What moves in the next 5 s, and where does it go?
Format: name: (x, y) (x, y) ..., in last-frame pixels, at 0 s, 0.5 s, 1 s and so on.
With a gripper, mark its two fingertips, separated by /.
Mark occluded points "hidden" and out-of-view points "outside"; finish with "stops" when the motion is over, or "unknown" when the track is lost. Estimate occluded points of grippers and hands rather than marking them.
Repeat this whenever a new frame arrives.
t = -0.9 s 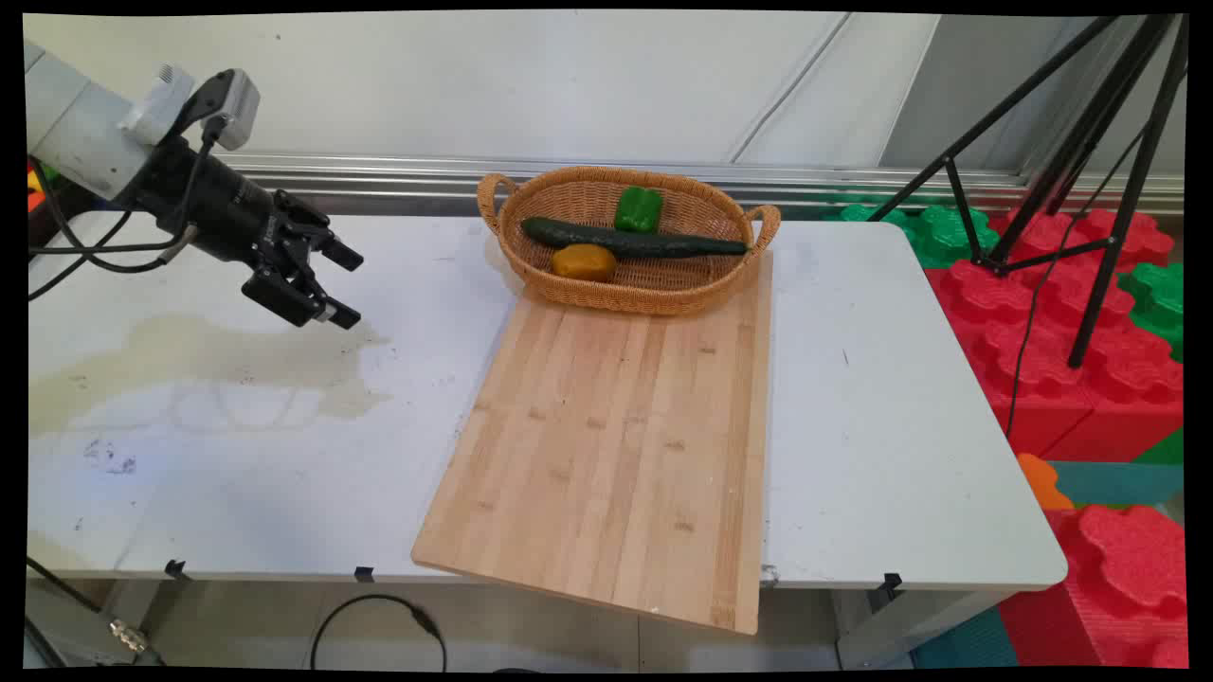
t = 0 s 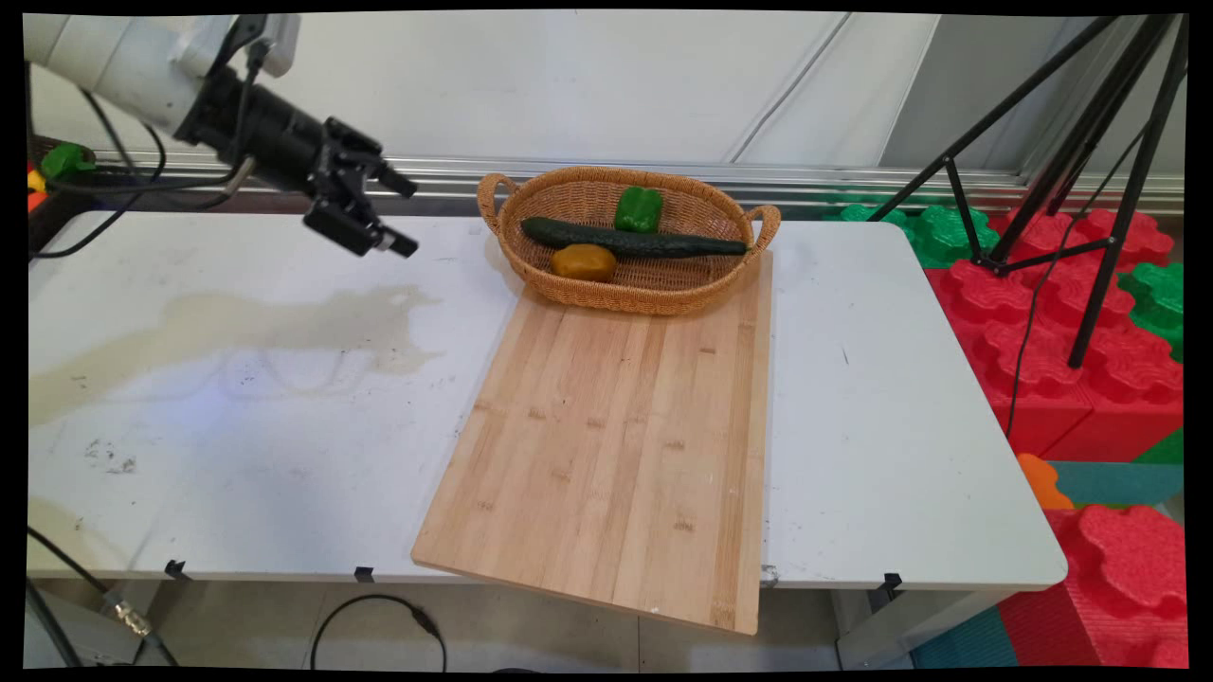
black two-finger gripper: (413, 250)/(413, 191) (481, 215)/(481, 155) (537, 208)/(535, 151) (579, 225)/(585, 168) (607, 242)/(621, 189) (631, 257)/(645, 204) (651, 264)/(660, 211) (659, 269)/(667, 216) (663, 254)/(669, 231) (662, 248)/(667, 229) (651, 230)/(659, 213)

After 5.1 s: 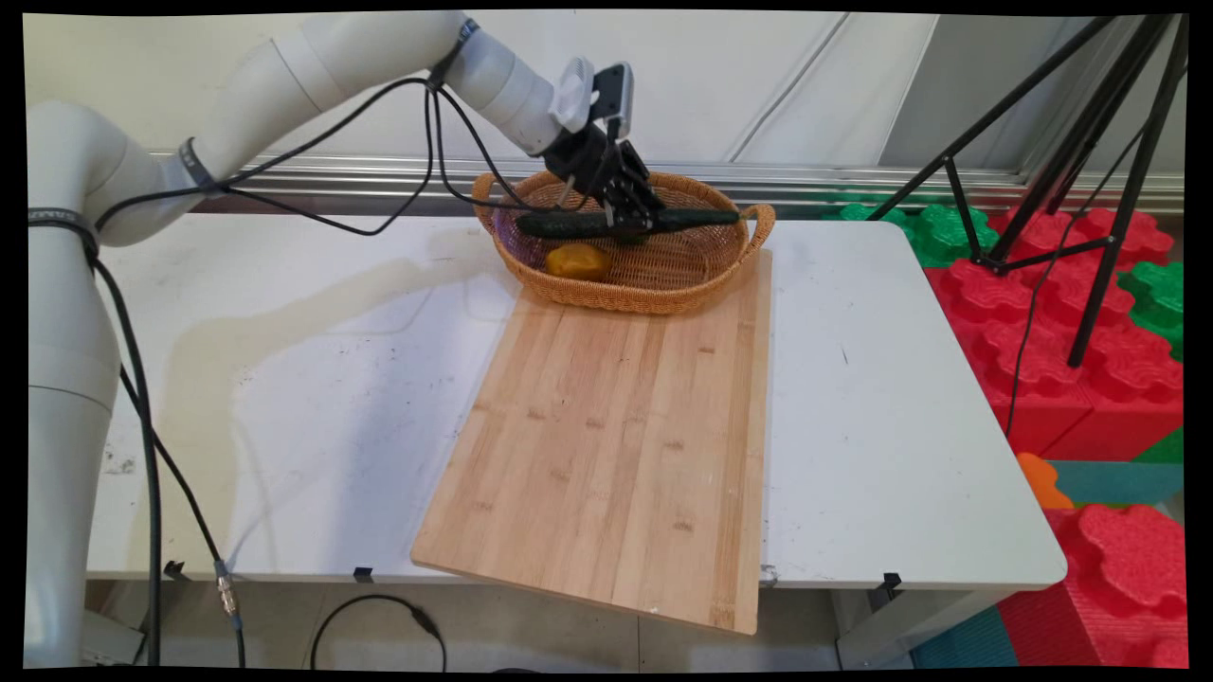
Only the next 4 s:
long dark green cucumber: (624, 224) (618, 199) (604, 173) (574, 179) (571, 247) (568, 315) (571, 368) (580, 397) (589, 426)
black two-finger gripper: (650, 227)/(658, 210) (643, 197)/(652, 178) (632, 166)/(642, 146) (597, 170)/(612, 149) (596, 242)/(611, 220) (594, 315)/(611, 292) (597, 372)/(615, 344) (606, 408)/(628, 366) (616, 444)/(641, 387)

